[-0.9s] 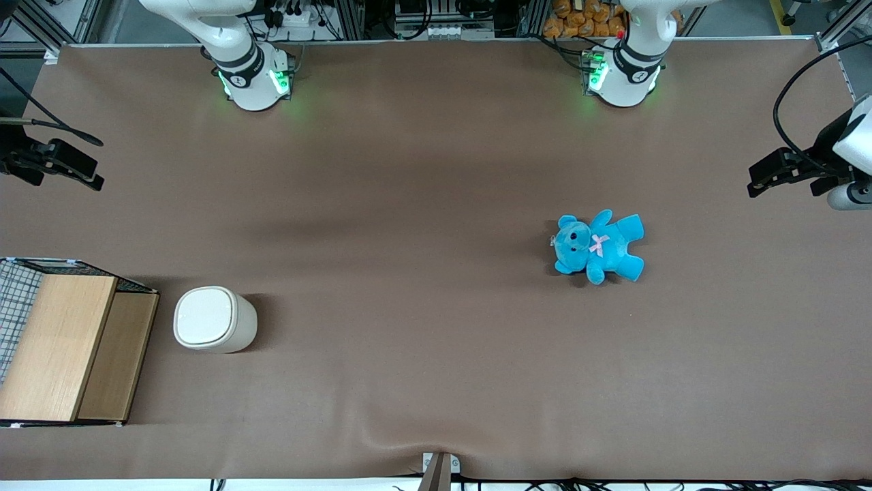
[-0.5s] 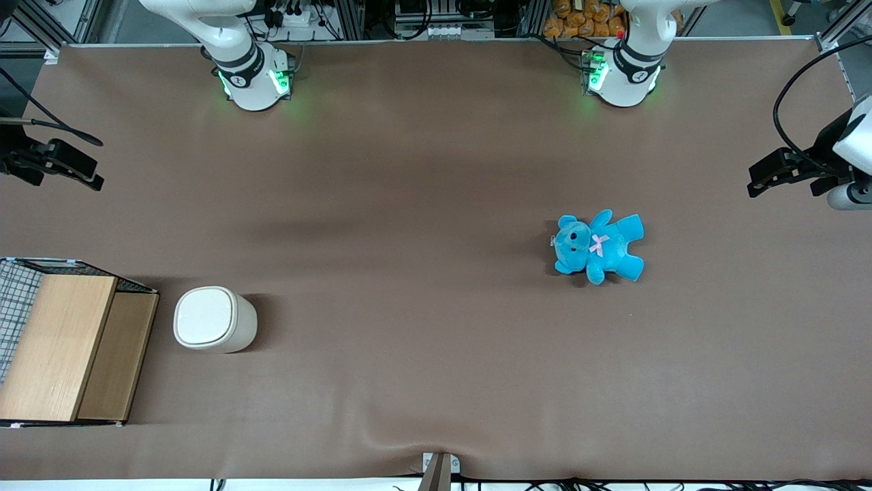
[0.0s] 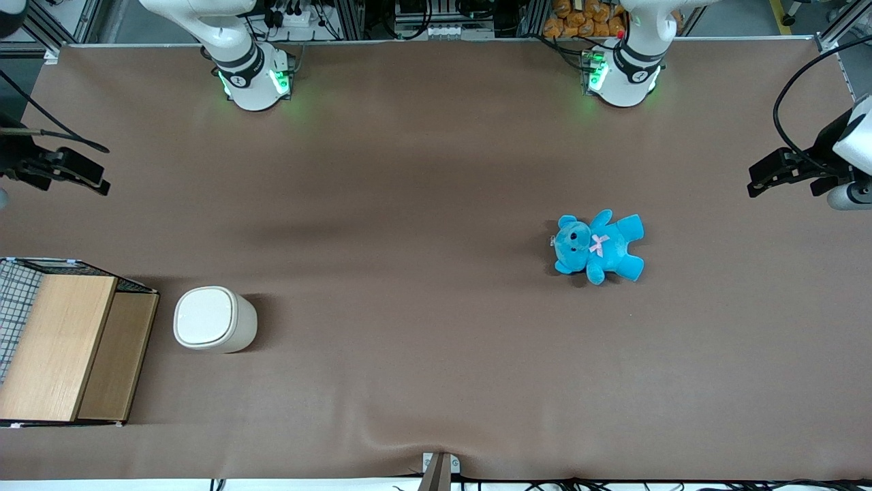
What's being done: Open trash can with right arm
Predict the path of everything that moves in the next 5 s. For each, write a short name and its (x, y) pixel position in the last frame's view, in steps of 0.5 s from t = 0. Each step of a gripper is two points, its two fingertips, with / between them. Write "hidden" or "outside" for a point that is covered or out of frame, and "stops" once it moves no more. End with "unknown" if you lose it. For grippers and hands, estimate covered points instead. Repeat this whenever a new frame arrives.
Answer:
gripper: (54, 187)/(107, 191) (72, 198)/(123, 202) (93, 225)/(142, 228) (126, 269)/(160, 268) (163, 298)/(168, 298) (178, 315)/(179, 315) (180, 316)/(181, 316) (183, 320)/(184, 320) (183, 323)/(183, 323) (183, 316)/(184, 316) (188, 295)/(188, 295)

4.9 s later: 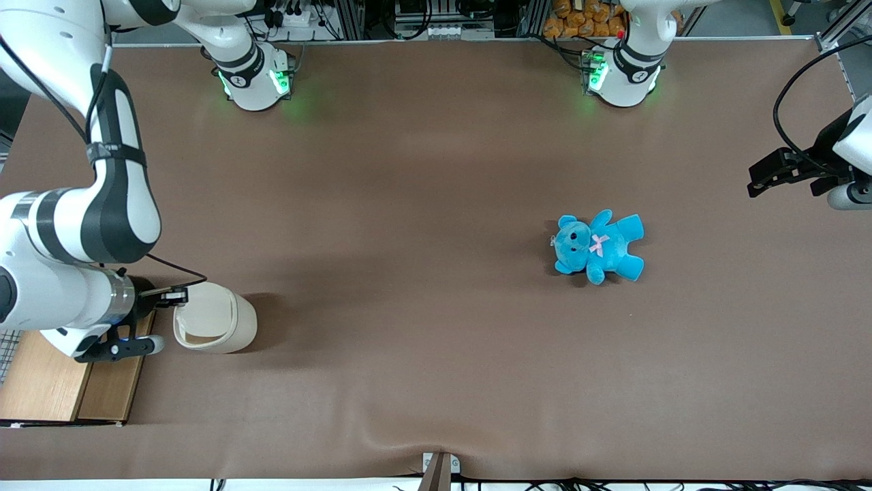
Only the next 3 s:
gripper: (182, 301)/(182, 301) (183, 286)/(207, 284) (123, 265)/(171, 265) (86, 224)/(139, 224) (57, 169)/(111, 169) (44, 166)/(99, 166) (37, 174)/(92, 174)

